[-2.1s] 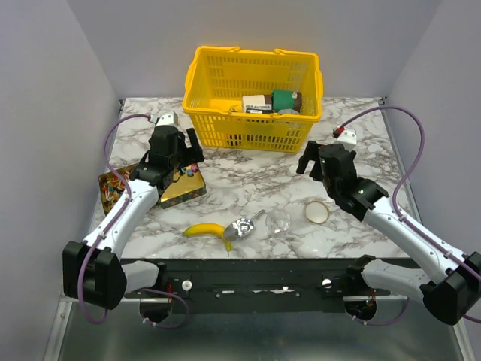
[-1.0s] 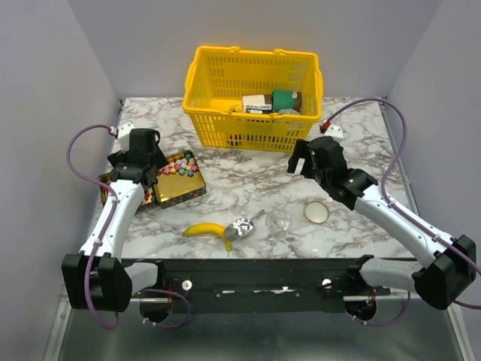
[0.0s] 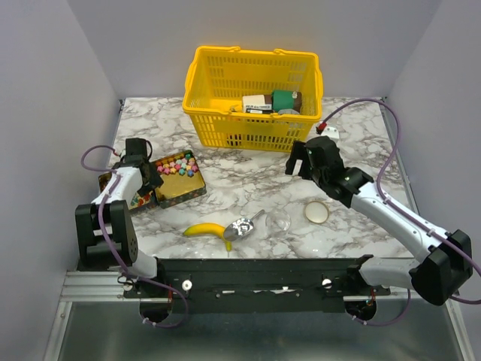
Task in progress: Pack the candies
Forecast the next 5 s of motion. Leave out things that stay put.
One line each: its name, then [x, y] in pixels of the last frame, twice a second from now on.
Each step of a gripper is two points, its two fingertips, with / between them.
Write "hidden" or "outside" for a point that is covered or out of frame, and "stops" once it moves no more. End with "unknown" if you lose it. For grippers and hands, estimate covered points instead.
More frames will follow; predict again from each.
gold tin of star candies: [179, 178] [181, 175] [214, 179] [239, 175] [255, 173] [262, 175] stops
gold tin of lollipops: [127, 190] [132, 193] [164, 190] [189, 179] [205, 176] [213, 178] stops
robot's left gripper: [149, 192]/[158, 186] [161, 189]/[162, 189] [191, 191]/[191, 191] [217, 182]/[217, 182] [234, 180]/[234, 180] [239, 182]/[243, 181] [228, 179]/[247, 173] [209, 218]/[229, 214] [221, 229]/[236, 224] [228, 236]/[241, 232] [238, 235]/[241, 234]
robot's right gripper: [288, 162]/[314, 167] [289, 165]/[314, 170] [290, 167]/[315, 172] [295, 174]/[319, 179] [296, 179]/[321, 184] [295, 181]/[320, 186] [295, 183]/[320, 188] [292, 186]/[316, 190] stops

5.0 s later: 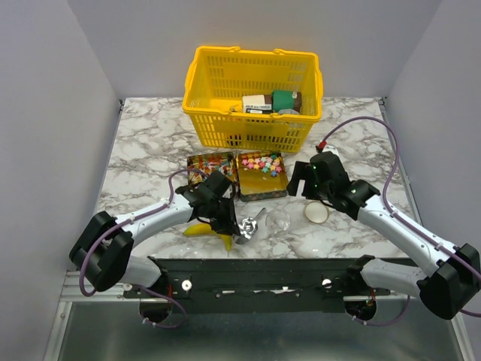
metal scoop: [248, 228] [247, 214] [253, 207] [266, 216] [267, 220] [265, 221] [262, 213] [260, 200] [261, 181] [264, 182] [261, 181]
robot's left gripper: [238, 235]/[241, 234] [237, 220]/[237, 220] [240, 211]/[240, 211] [255, 217]/[255, 217] [253, 218]/[253, 218] [252, 220]/[252, 220] [244, 192]/[254, 201] [202, 160]/[225, 159] [196, 165]/[219, 160] [205, 170]/[226, 165] [218, 172]/[238, 169]
robot's right gripper: [289, 186]/[313, 189] [284, 191]/[307, 190] [272, 193]/[285, 174] [277, 218]/[278, 196] [284, 227]/[284, 214] [283, 225]/[284, 221] [279, 223]/[280, 222] [271, 207]/[272, 207] [265, 190]/[266, 191] [263, 187]/[264, 188] [256, 184]/[257, 185]

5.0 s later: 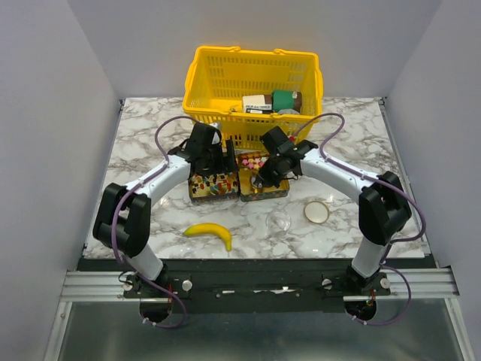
metal scoop: [261, 180] [259, 180] [258, 181] [263, 182] [266, 183] [270, 184] [271, 181] [269, 177] [271, 176] [273, 170] [280, 178]
robot's left gripper: [218, 172]/[238, 169] [227, 177]/[244, 176] [230, 183]/[242, 182] [237, 182]/[241, 182] [239, 182]/[239, 182] [238, 181]/[238, 181] [238, 181]/[238, 181] [231, 185]/[240, 185] [229, 175]/[246, 174] [226, 166]/[248, 165] [209, 166]/[232, 167]
robot's right gripper: [256, 184]/[257, 185] [254, 183]/[255, 184] [253, 185]/[254, 186] [258, 188]/[259, 189] [262, 190]/[263, 191] [265, 190]/[266, 191] [266, 189]/[267, 190] [268, 188]/[269, 188] [275, 192]/[276, 191] [279, 189]/[280, 189] [288, 193]/[289, 193]

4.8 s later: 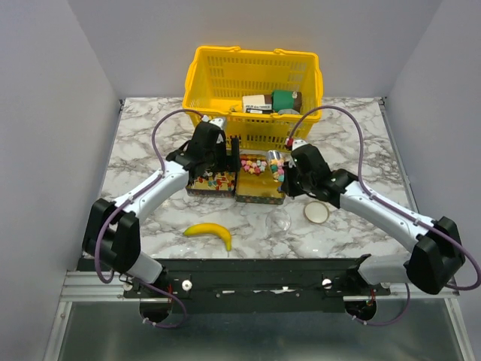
metal scoop: [277, 169] [284, 192] [284, 215] [284, 232] [286, 234] [282, 237] [286, 224] [275, 203] [273, 197] [273, 193] [273, 185]
robot's left gripper: [217, 164]/[240, 165] [207, 165]/[230, 166] [207, 166]/[230, 166] [207, 167]/[230, 167] [206, 167]/[229, 167] [205, 166]/[228, 167] [219, 166]/[241, 169] [248, 171]/[263, 179] [253, 180]/[265, 186] [253, 179]/[264, 185] [233, 157]/[254, 162]
robot's right gripper: [283, 187]/[285, 187] [293, 209]/[294, 208] [291, 236]/[293, 235] [290, 249]/[291, 249] [292, 250]/[293, 250] [289, 250]/[290, 250] [289, 236]/[291, 236] [281, 213]/[282, 213] [282, 210]/[283, 210] [283, 201]/[284, 201] [283, 193]/[284, 192]

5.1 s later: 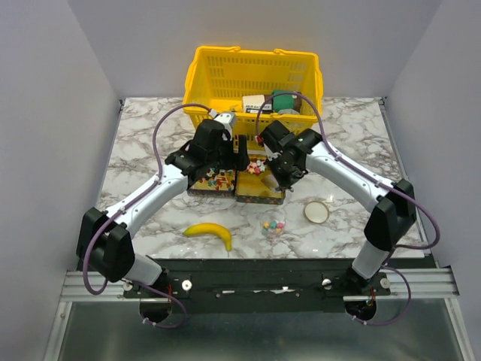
metal scoop: [273, 182] [271, 179] [268, 178] [264, 176] [258, 175] [255, 174] [253, 174] [252, 169] [256, 162] [269, 179] [275, 214]
robot's left gripper: [226, 157]/[248, 160] [215, 175]/[235, 172] [216, 180]/[235, 176] [221, 183]/[232, 180] [226, 185]/[232, 184] [226, 186]/[232, 185] [225, 185]/[232, 184] [223, 175]/[233, 173] [217, 171]/[229, 169] [211, 168]/[227, 166] [207, 167]/[227, 165]
robot's right gripper: [283, 189]/[284, 188] [284, 177]/[285, 176] [282, 181]/[283, 180] [279, 180]/[280, 179] [270, 180]/[270, 179] [264, 181]/[265, 180] [263, 181]/[264, 180] [267, 184]/[268, 183] [271, 178]/[272, 177] [286, 193]/[287, 192] [291, 231]/[292, 230]

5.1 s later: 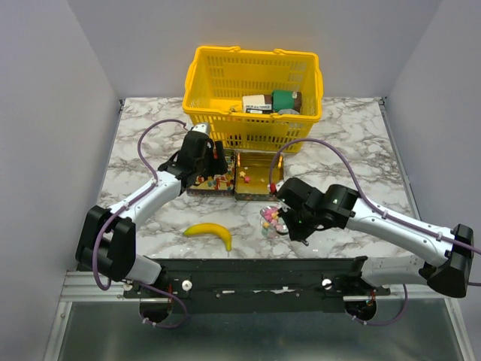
metal scoop: [276, 222] [281, 230] [283, 234] [282, 236] [280, 224] [278, 204] [273, 179] [264, 179] [259, 181] [260, 183] [259, 185]
robot's left gripper: [207, 167]/[227, 165] [207, 168]/[227, 165] [206, 167]/[226, 164] [205, 165]/[225, 163] [205, 165]/[225, 163] [209, 169]/[228, 166] [212, 174]/[231, 171] [221, 169]/[241, 167] [236, 172]/[254, 173] [234, 174]/[254, 175] [205, 165]/[227, 161]
robot's right gripper: [293, 236]/[294, 235] [297, 244]/[299, 244] [295, 245]/[296, 245] [292, 244]/[293, 244] [288, 249]/[289, 249] [285, 215]/[286, 215] [283, 187]/[284, 186] [274, 190]/[275, 189] [268, 189]/[269, 188] stops

